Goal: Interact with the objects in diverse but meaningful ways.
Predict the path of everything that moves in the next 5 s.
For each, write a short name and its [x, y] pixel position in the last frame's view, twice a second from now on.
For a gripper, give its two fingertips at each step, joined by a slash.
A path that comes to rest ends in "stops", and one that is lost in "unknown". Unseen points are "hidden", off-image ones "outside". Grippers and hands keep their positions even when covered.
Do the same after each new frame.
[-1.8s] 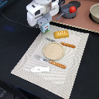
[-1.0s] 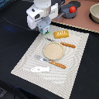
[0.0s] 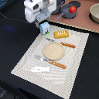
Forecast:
gripper: [39, 25]/[48, 20] [39, 16]/[49, 10] [47, 13]/[57, 7] [55, 15]/[65, 8] [60, 22]/[70, 14] [62, 29]/[69, 21] [63, 31]/[65, 22] [63, 32]/[63, 23] [61, 34]/[61, 26] [60, 36]/[60, 27] [61, 37]/[61, 29]

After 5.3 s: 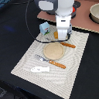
yellow toy bread loaf: [61, 35] [62, 36] [65, 35] [69, 29] [70, 18] [64, 10] [55, 11] [45, 20] [35, 29] [26, 37] [24, 42]
red toy strawberry: [72, 10] hidden hidden [67, 10] [67, 11] hidden [67, 11] stops
gripper: [62, 38]/[62, 30] [65, 38]/[65, 31] [66, 38]/[66, 33] [74, 30]/[74, 25] [76, 17]/[75, 12] [69, 8]/[68, 3] [59, 10]/[59, 5] [49, 21]/[50, 16] [37, 31]/[39, 26] [28, 38]/[31, 32] [23, 43]/[27, 38]

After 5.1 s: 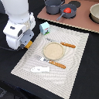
gripper: [23, 44]/[28, 39] [24, 45]/[28, 39] [24, 45]/[31, 36] [31, 35]/[38, 26] [33, 30]/[42, 22] [35, 28]/[46, 22] [38, 25]/[49, 20] [40, 24]/[52, 19] [41, 24]/[52, 19] [41, 26]/[51, 21] [40, 27]/[51, 22]

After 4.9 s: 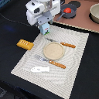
light blue milk carton: [45, 28] [45, 28] [45, 28] [45, 28] [46, 27] [48, 22] [54, 18] [58, 21] [60, 26] [63, 30] [62, 33]
gripper: [40, 27]/[51, 22] [40, 28]/[50, 23] [40, 29]/[50, 24] [41, 29]/[49, 24] [42, 28]/[48, 25] [44, 20]/[51, 17] [50, 16]/[57, 13] [57, 19]/[64, 15] [63, 25]/[70, 20] [61, 30]/[67, 26] [59, 33]/[65, 29]

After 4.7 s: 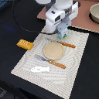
gripper: [60, 31]/[66, 27] [59, 33]/[65, 29] [60, 28]/[69, 21] [55, 21]/[63, 15] [45, 19]/[53, 14] [38, 22]/[47, 17] [32, 28]/[42, 23] [24, 37]/[34, 30] [20, 42]/[30, 34] [21, 42]/[30, 34] [22, 45]/[31, 37]

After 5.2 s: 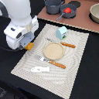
yellow toy bread loaf: [25, 45] [25, 45] [24, 46] [26, 43] [31, 35] [42, 24] [52, 26] [56, 31] [55, 37] [54, 42] [55, 45]
gripper: [22, 46]/[31, 38] [19, 48]/[28, 40] [20, 47]/[25, 42] [20, 45]/[26, 40] [25, 36]/[32, 31] [37, 26]/[43, 20] [47, 24]/[53, 19] [52, 35]/[57, 29] [48, 43]/[53, 37] [49, 45]/[53, 38] [51, 49]/[56, 42]

